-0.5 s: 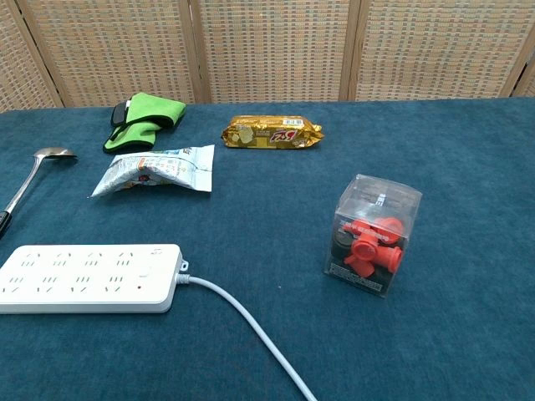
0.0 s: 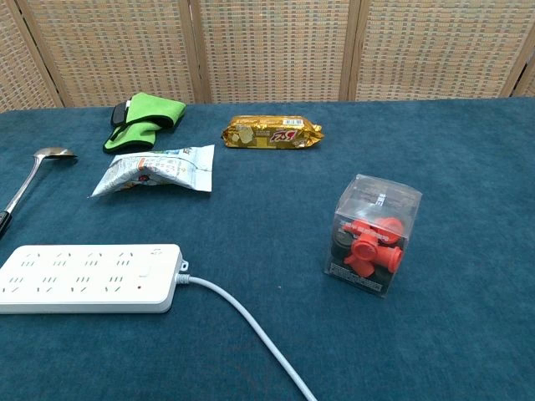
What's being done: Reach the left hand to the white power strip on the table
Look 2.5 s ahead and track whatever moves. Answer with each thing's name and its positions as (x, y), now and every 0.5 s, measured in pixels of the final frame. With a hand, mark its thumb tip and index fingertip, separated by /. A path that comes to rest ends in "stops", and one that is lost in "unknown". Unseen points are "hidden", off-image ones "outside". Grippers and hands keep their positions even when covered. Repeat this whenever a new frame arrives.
left robot hand: outside (0, 220)/(51, 201) (78, 265)/(135, 249) (84, 277)/(138, 262) (92, 282)/(143, 270) (97, 283)/(148, 269)

